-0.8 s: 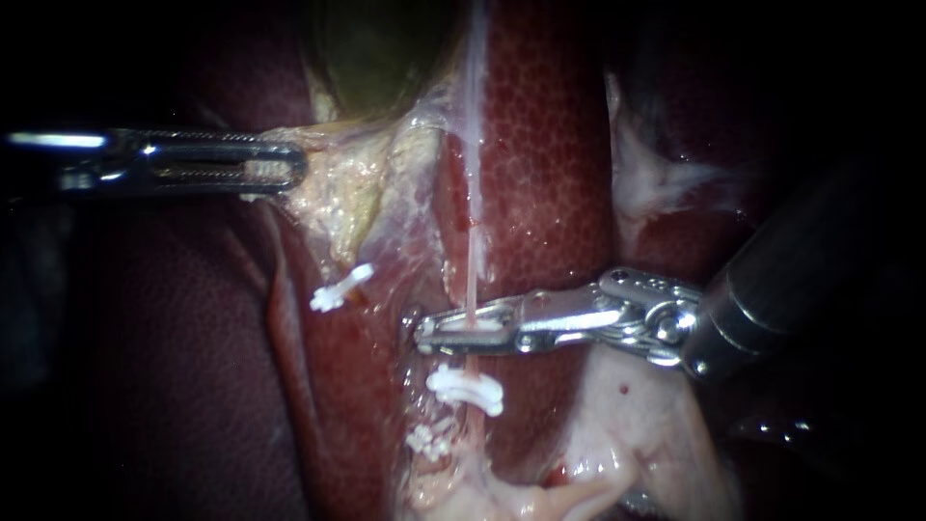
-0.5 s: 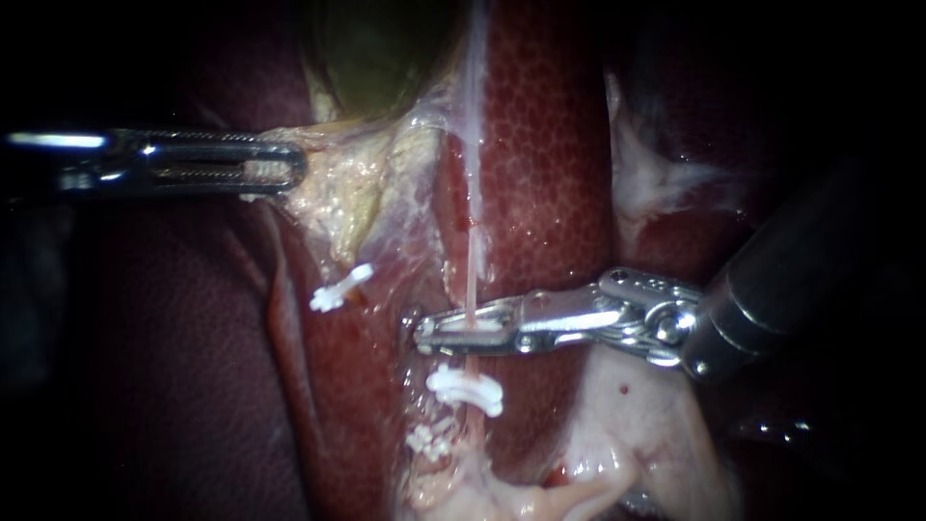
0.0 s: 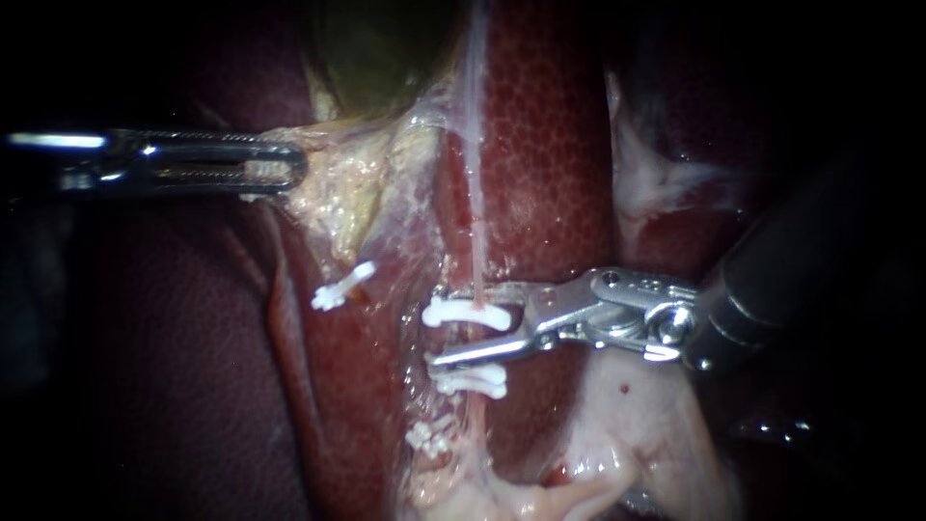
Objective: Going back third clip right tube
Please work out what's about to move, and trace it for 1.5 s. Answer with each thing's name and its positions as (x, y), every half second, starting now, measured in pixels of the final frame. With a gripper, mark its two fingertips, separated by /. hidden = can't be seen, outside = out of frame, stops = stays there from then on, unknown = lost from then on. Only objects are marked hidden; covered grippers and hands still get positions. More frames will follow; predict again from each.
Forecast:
white surgical clip: (343, 287) (343, 286) (341, 287) (364, 296)
left gripper: (308, 159)/(302, 175) (307, 159)/(301, 175) (306, 160)/(300, 176) (322, 176)/(316, 192)
right gripper: (433, 294)/(430, 363) (468, 277)/(462, 348) (525, 253)/(524, 334) (559, 239)/(562, 329)

